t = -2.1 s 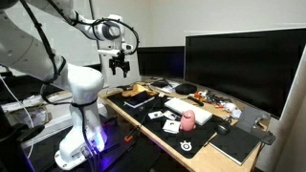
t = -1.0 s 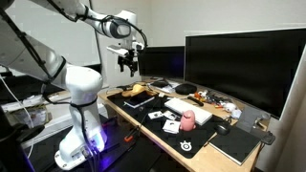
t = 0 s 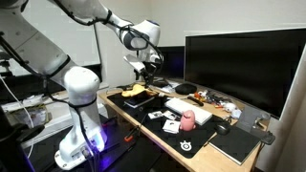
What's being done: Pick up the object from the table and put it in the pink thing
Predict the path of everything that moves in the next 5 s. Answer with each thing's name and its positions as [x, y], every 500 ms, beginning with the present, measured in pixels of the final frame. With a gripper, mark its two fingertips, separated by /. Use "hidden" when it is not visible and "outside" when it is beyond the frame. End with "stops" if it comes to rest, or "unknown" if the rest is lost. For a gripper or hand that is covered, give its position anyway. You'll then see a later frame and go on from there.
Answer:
gripper: [147, 88]/[138, 80] [152, 98]/[144, 89] [152, 105]/[144, 95] [151, 107]/[143, 97] [151, 106]/[143, 96] [151, 106]/[144, 96] [154, 106]/[148, 95] [155, 111]/[150, 99] [157, 117]/[152, 105] [158, 119]/[153, 107] [158, 120]/[154, 109]

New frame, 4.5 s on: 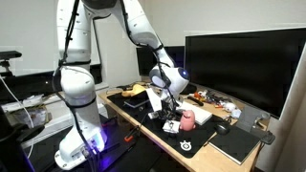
gripper: [158, 119]/[153, 107] [158, 120]/[154, 109] [159, 120]/[155, 111] [159, 120]/[156, 112] [158, 120]/[155, 113] [158, 120]/[155, 114] [157, 118]/[155, 116] [157, 116]/[156, 116] [157, 115]/[157, 115] [157, 113]/[157, 113] [157, 109]/[157, 109]

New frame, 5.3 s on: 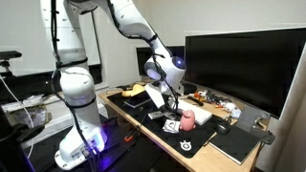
gripper: [158, 107]/[158, 106] [158, 105]/[157, 104] [160, 106]/[159, 106] [166, 107]/[166, 106] [171, 105]/[170, 105] [170, 102]/[170, 102] [169, 96]/[168, 96] [170, 95]/[170, 94] [170, 93]/[170, 93] [170, 93]/[170, 93] [175, 95]/[175, 95]

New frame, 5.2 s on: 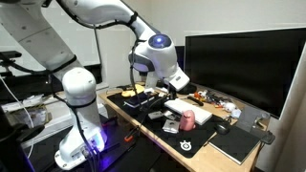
gripper: [175, 98]/[175, 97] [175, 104]/[175, 103] [176, 110]/[176, 109] [177, 111]/[177, 111] [181, 113]/[181, 112] [183, 117]/[183, 116] stops

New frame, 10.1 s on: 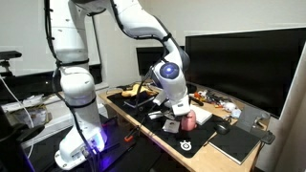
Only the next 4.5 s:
gripper: [185, 116]/[185, 116] [183, 118]/[185, 115] [179, 122]/[185, 111] [170, 120]/[176, 106] [164, 116]/[166, 101] [164, 107]/[162, 93] [163, 100]/[158, 87] [161, 97]/[154, 85] [161, 96]/[154, 84] [162, 92]/[154, 81]

